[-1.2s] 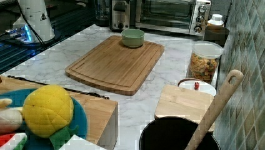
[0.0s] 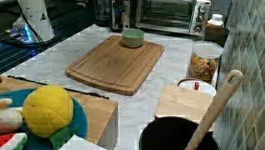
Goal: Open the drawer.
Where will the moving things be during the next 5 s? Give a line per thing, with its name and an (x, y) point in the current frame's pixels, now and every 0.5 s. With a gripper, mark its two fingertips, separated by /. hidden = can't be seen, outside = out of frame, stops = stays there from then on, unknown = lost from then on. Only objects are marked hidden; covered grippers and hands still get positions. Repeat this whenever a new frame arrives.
wooden drawer with black handle: (38, 115) (38, 115) (38, 115) (38, 115) (38, 115) (38, 115) (38, 115) (38, 115) (38, 115) (40, 113) (50, 101)
robot gripper: (116, 23)/(128, 16) (105, 39)/(119, 31) (94, 53)/(108, 44) (81, 65)/(96, 56) (68, 77)/(84, 68) (58, 83)/(77, 76) (51, 89)/(74, 83) (49, 94)/(75, 90) (46, 96)/(75, 94) (49, 92)/(77, 88) (61, 82)/(85, 78)

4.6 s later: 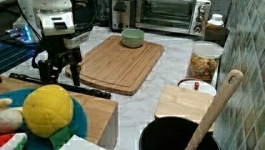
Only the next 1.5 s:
wooden drawer with black handle: (40, 112) (52, 98) (65, 84) (75, 73)
robot gripper: (50, 91)/(77, 87) (64, 79)/(86, 76) (79, 67)/(96, 64) (91, 58)/(104, 56)

